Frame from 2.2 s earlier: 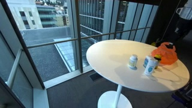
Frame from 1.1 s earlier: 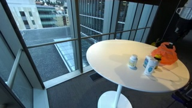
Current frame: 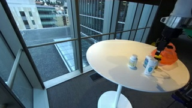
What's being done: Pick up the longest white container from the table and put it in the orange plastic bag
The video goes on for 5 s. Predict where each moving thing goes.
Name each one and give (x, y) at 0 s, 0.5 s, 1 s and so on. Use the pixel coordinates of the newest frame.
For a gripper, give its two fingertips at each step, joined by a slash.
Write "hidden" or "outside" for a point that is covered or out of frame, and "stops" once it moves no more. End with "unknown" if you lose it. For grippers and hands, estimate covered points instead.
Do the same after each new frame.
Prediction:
tall white container with blue shield label: (151, 67) (150, 66) (150, 66) (151, 64) (154, 55) (156, 45) (160, 37) (167, 37) (172, 41) (173, 48) (171, 52)
gripper: (162, 50)/(157, 55) (157, 56)/(154, 60) (156, 60)/(154, 65) (153, 61)/(153, 63) (154, 53)/(153, 55) (159, 42)/(158, 43) (165, 33)/(163, 35) (174, 33)/(171, 34) (178, 38)/(174, 39) (178, 45)/(174, 46) (176, 48)/(173, 49)

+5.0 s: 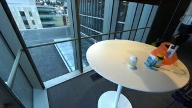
tall white container with blue shield label: (171, 52) (168, 53) (165, 55) (164, 57) (163, 59) (162, 63) (162, 65) stops
teal and white container: (151, 61) (151, 61) (151, 61) (151, 61) (149, 62) (145, 63) (143, 64) stops
brown bottle with yellow cap: (159, 60) (159, 60) (159, 60) (159, 60) (157, 61) (156, 61) stops
gripper: (176, 48)/(173, 49) (172, 50)/(169, 50) (169, 52)/(166, 52) (170, 51)/(165, 53) (172, 47)/(164, 49) (172, 43)/(164, 45) (171, 42)/(165, 45) (173, 52)/(169, 56) (171, 57)/(168, 62) (166, 61)/(163, 67) (164, 63)/(162, 69)

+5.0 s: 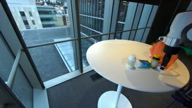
gripper: (164, 63)/(162, 69) (162, 66)/(160, 69) (160, 66)/(160, 66) (161, 60)/(161, 60) (163, 54)/(163, 54) (165, 53)/(164, 54) (167, 54)/(164, 58) (166, 57)/(163, 62) (167, 59)/(164, 65) (164, 59)/(161, 66) (165, 58)/(160, 65)

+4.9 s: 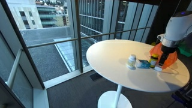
tall white container with blue shield label: (160, 65) (160, 65) (160, 65) (160, 65) (160, 64) (161, 59) (161, 57) (162, 56) (166, 57) (170, 59) (170, 59)
orange plastic bag: (164, 55) (164, 55) (164, 55) (164, 54) (163, 54) (162, 53) (163, 53) (164, 53) (169, 54) (172, 55) (171, 55)
gripper: (165, 58)/(160, 65) (165, 56)/(160, 63) (164, 57)/(161, 62) (163, 59)/(163, 60) (164, 59)/(164, 59) (166, 53)/(165, 53) (166, 49)/(165, 49) (166, 46)/(166, 46) (168, 44)/(168, 44) (170, 44)/(170, 44) (171, 44)/(169, 44)

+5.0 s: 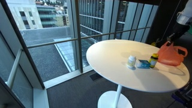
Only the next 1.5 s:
gripper: (171, 44)/(169, 44) (175, 43)/(169, 47) (179, 40)/(172, 45) (179, 41)/(173, 44)

